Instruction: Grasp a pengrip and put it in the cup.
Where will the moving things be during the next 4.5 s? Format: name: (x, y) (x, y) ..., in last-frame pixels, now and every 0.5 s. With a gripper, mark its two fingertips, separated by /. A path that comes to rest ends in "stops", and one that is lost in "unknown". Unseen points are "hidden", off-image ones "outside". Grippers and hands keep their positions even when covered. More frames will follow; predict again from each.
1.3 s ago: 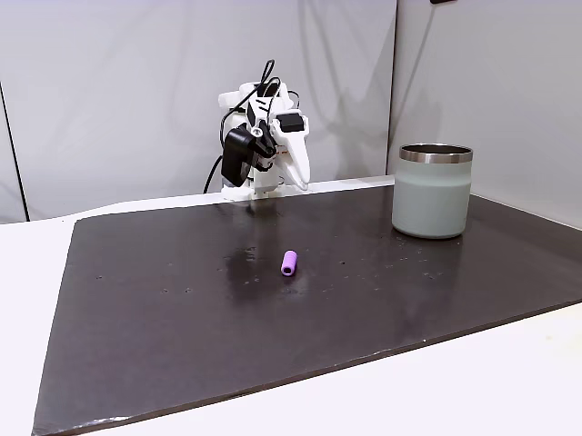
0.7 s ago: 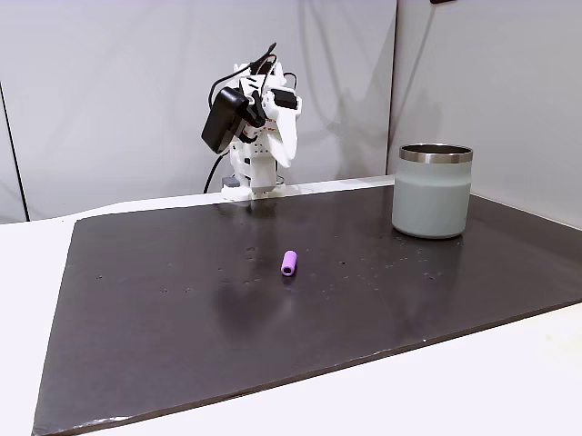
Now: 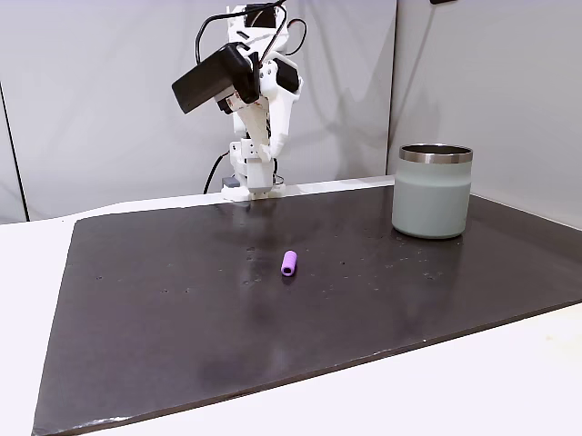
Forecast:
purple pen grip: (289, 263) (289, 263) (289, 263) (289, 263) (292, 254) (299, 231) (307, 208) (355, 141) (405, 134) (418, 145)
white robot gripper: (269, 159)/(275, 157) (274, 194)/(286, 195) (278, 218)/(299, 220) (276, 236)/(304, 239) (277, 246)/(305, 248) (288, 228)/(311, 230) (299, 211)/(318, 212) (347, 146)/(365, 144) (397, 139)/(414, 136) (411, 150)/(426, 147)

